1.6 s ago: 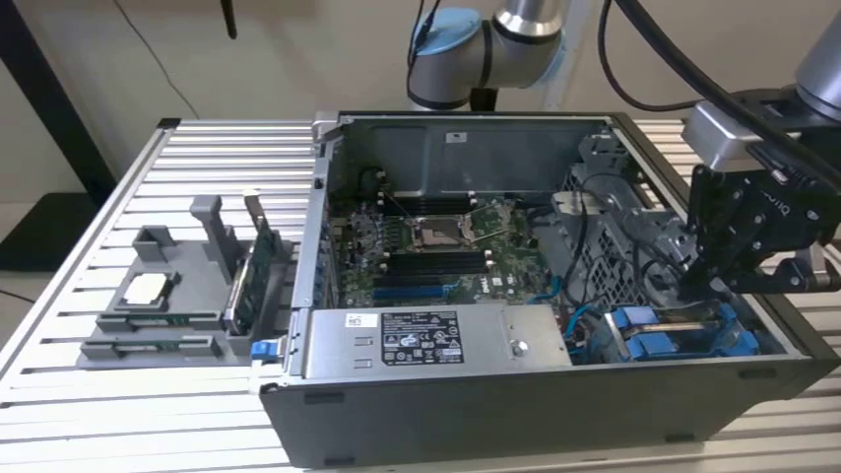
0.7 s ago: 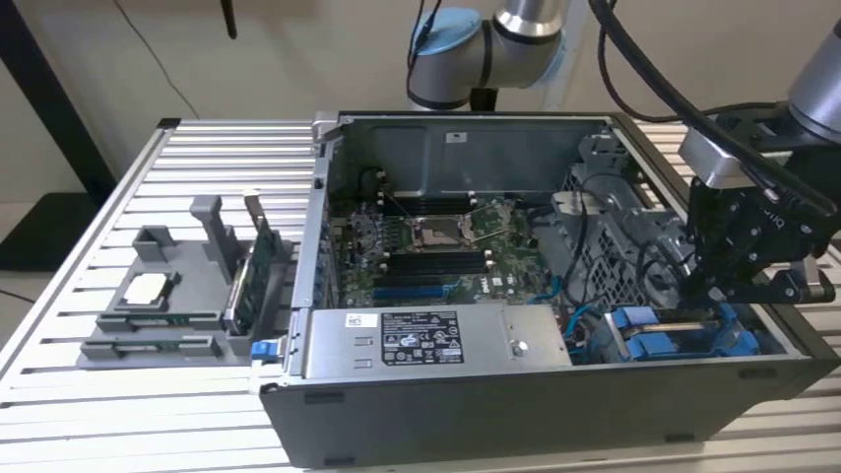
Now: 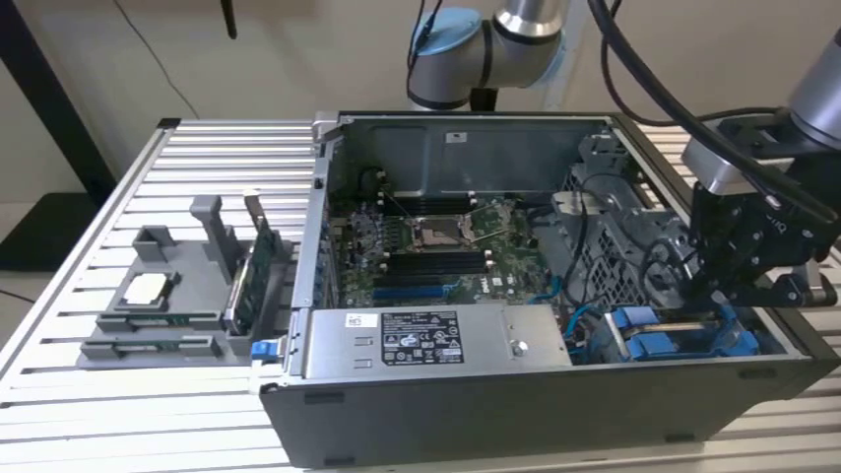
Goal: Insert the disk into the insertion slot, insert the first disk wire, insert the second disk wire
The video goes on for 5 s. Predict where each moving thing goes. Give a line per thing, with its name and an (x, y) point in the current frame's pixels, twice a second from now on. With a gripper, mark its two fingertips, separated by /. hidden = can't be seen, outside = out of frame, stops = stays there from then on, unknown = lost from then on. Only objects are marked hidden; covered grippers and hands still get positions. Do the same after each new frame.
gripper: (697, 298)/(702, 306) (701, 298)/(707, 306) (701, 299)/(707, 307) (700, 299)/(706, 307) (699, 298)/(705, 306) (699, 299)/(704, 307) (696, 304)/(701, 312) (699, 293)/(709, 308) (705, 285)/(716, 300) (712, 277)/(723, 292) (718, 271)/(730, 286)

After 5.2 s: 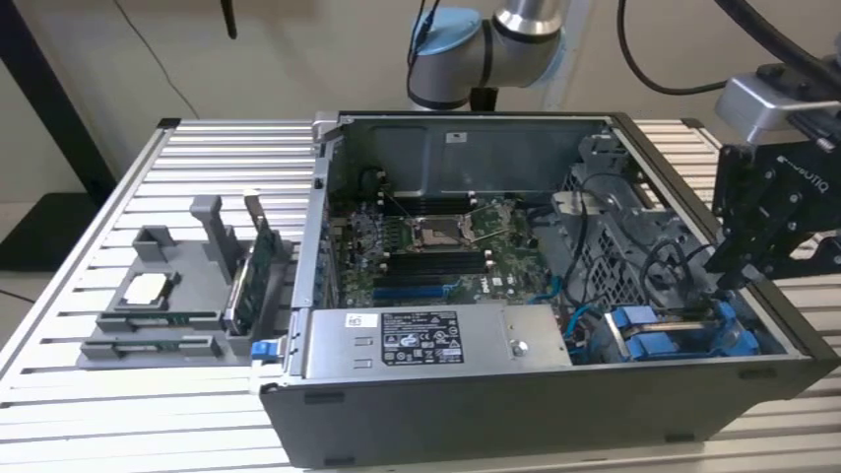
gripper: (719, 270)/(731, 285) (723, 269)/(735, 284) (727, 268)/(739, 283) (733, 266)/(745, 281) (738, 263)/(750, 278) (742, 260)/(755, 275) (745, 257)/(758, 271) (745, 257)/(758, 271) (745, 258)/(758, 273) (738, 256)/(750, 270) (735, 251)/(746, 265)

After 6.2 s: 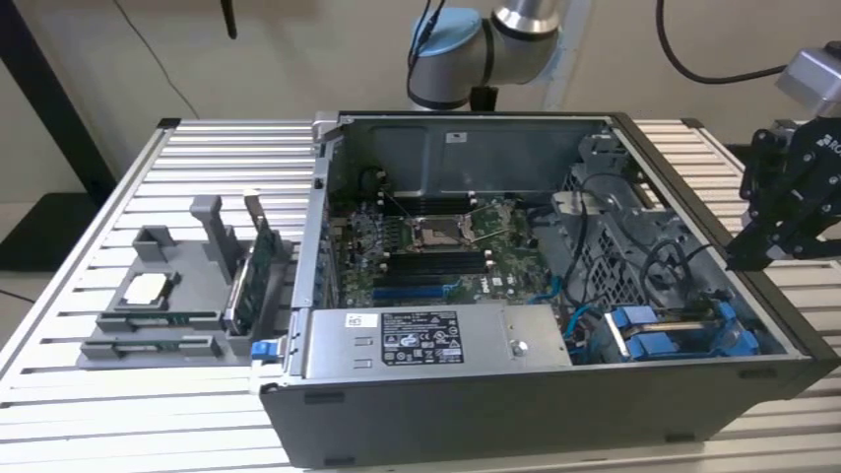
black disk cable: (674, 264) (674, 264) (674, 264) (674, 264) (674, 264) (674, 264) (671, 262) (668, 258) (664, 256) (659, 254) (652, 250)
gripper: (739, 252)/(751, 266) (738, 253)/(750, 267) (737, 254)/(749, 269) (740, 259)/(744, 265) (739, 259)/(744, 265) (738, 259)/(742, 265) (732, 258)/(736, 263) (727, 254)/(731, 259) (725, 249)/(730, 255) (717, 248)/(721, 254) (702, 249)/(706, 254)

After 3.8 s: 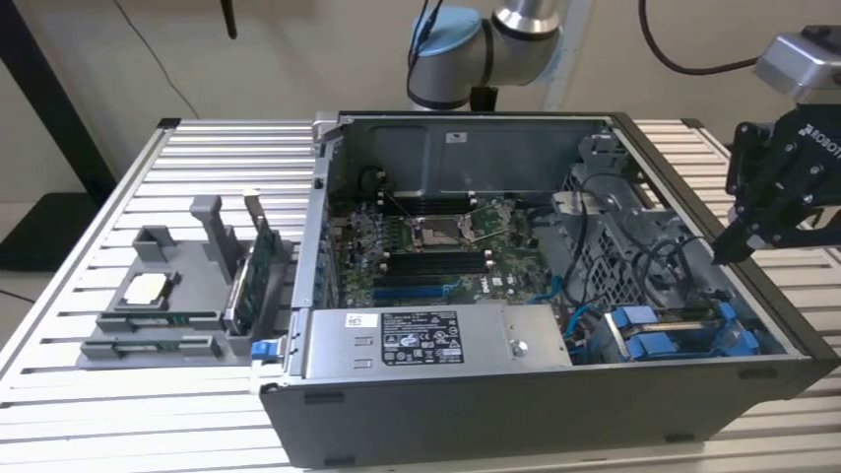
black disk cable: (666, 256) (661, 255) (655, 252) (647, 249) (637, 248) (636, 251) (637, 254) (638, 257) (641, 260) stops
gripper: (726, 251)/(730, 256) (721, 248)/(725, 254) (708, 248)/(712, 254) (691, 249)/(695, 255) (675, 250)/(679, 256) (673, 257)/(677, 262) (675, 267)/(679, 273) (677, 276)/(681, 282) (679, 284)/(683, 290) (683, 290)/(687, 296) (683, 291)/(687, 297)

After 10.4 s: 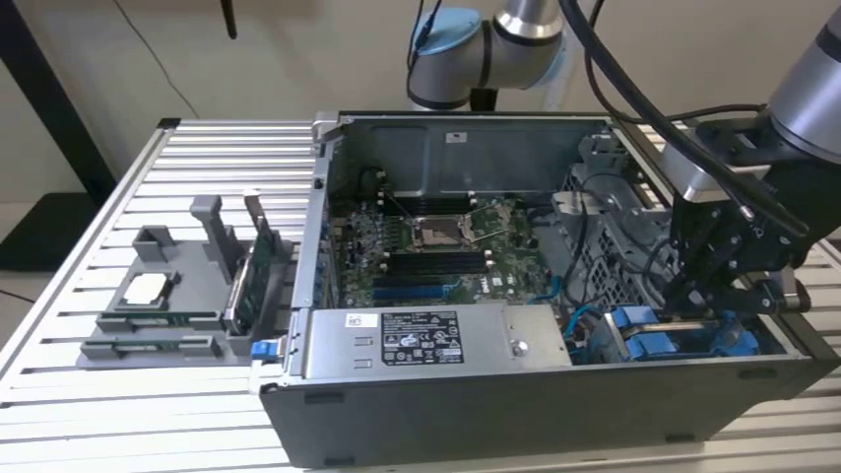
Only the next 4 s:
gripper: (677, 298)/(681, 304) (679, 296)/(683, 302) (684, 296)/(687, 302) (684, 297)/(688, 303) (683, 299)/(686, 305) (681, 302)/(684, 308) (684, 291)/(692, 304) (690, 283)/(698, 296) (692, 279)/(701, 293)

